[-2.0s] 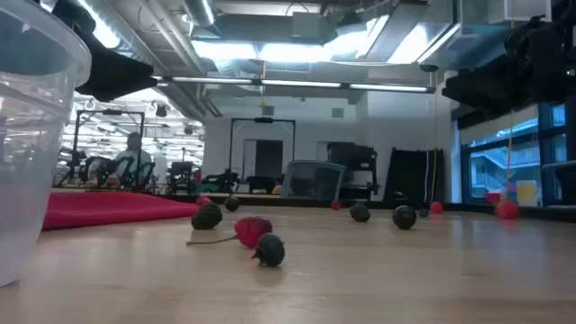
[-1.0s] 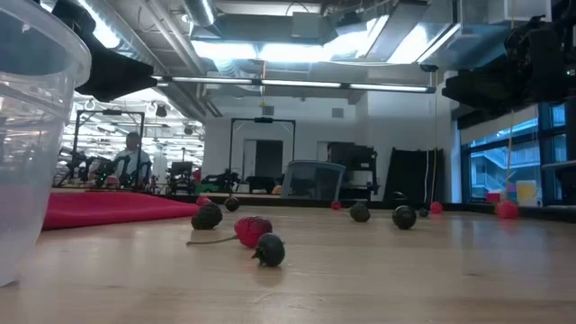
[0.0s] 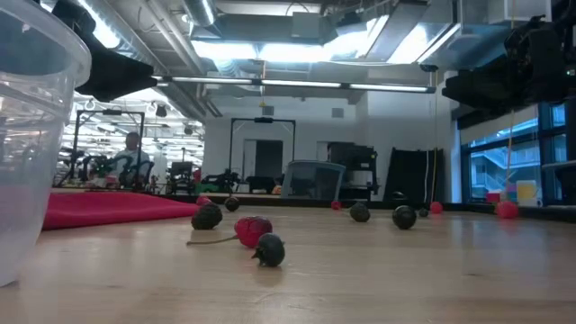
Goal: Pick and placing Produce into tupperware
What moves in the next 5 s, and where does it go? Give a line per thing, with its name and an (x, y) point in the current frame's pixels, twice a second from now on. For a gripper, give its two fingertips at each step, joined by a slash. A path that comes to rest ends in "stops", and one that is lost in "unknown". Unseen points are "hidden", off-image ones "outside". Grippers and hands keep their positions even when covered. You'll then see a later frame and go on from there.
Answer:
robot's right gripper: (445, 84)/(441, 92) (445, 84)/(441, 92) (447, 58)/(443, 68) (453, 30)/(444, 43) (411, 39)/(397, 50) (396, 156)/(380, 157) (391, 168)/(377, 170) (396, 176)/(379, 177) (406, 203)/(392, 200) (405, 233)/(392, 224) (406, 234)/(393, 225)

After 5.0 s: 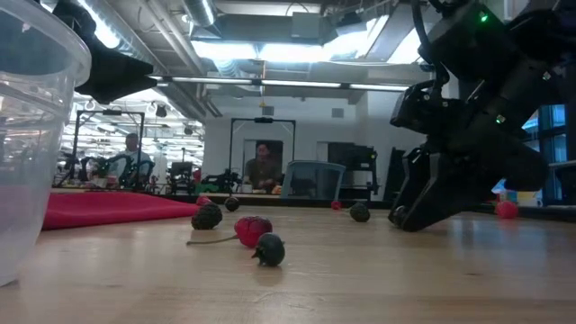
dark blueberry: (269, 250) (269, 250) (269, 250) (269, 250) (267, 250) (264, 249) (261, 249) (260, 247) (241, 203) (181, 48) hidden
robot's left gripper: (156, 83)/(152, 71) (156, 74)/(146, 60) stops
robot's right gripper: (406, 234)/(393, 225) (368, 190)/(355, 187) (348, 105)/(312, 126) (295, 183)/(244, 186) (280, 281)/(246, 250) (275, 278)/(251, 256) (261, 267)/(247, 252) (256, 262)/(249, 254) (235, 219)/(233, 218) (176, 46)/(174, 49) outside

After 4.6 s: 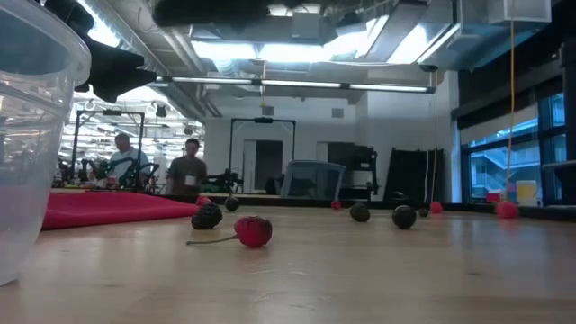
clear plastic tub: (27, 140) (27, 140) (23, 129) (16, 112) (16, 114) (14, 119) (18, 124) stops
robot's left gripper: (155, 77)/(143, 63) (155, 77)/(143, 63) (155, 77)/(143, 63) (155, 77)/(143, 63) (155, 77)/(143, 63) (155, 77)/(143, 63) (155, 76)/(143, 62) (150, 68)/(130, 52) (145, 47)/(117, 24) (154, 13)/outside (62, 95)/(26, 65)
robot's right gripper: outside outside outside outside outside outside outside/(49, 8) (276, 17)/(255, 38) (368, 60)/(350, 72) (350, 93)/(343, 100) (345, 102)/(341, 108)

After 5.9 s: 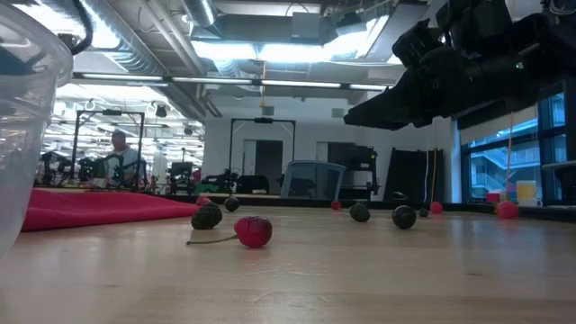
clear plastic tub: (18, 124) (18, 124) (11, 65) (20, 79) hidden hidden hidden hidden hidden hidden hidden

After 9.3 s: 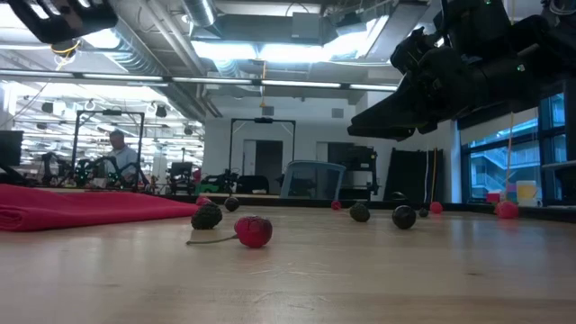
dark blueberry: hidden hidden hidden hidden hidden hidden hidden hidden (23, 115) (112, 144) (223, 181)
clear plastic tub: hidden hidden hidden hidden hidden hidden hidden (5, 25) (32, 63) (126, 107) (235, 153)
robot's left gripper: outside (1, 4)/outside (38, 16)/outside outside outside outside outside outside outside (232, 76)/(232, 76) (271, 144)/(271, 144)
robot's right gripper: (352, 124)/(348, 131) (352, 124)/(348, 131) (352, 124)/(348, 131) (352, 124)/(348, 131) (352, 125)/(348, 132) (353, 127)/(349, 134) (355, 133)/(350, 139) (356, 135)/(351, 140) (357, 136)/(352, 142) (357, 137)/(352, 142) (361, 150)/(356, 154)

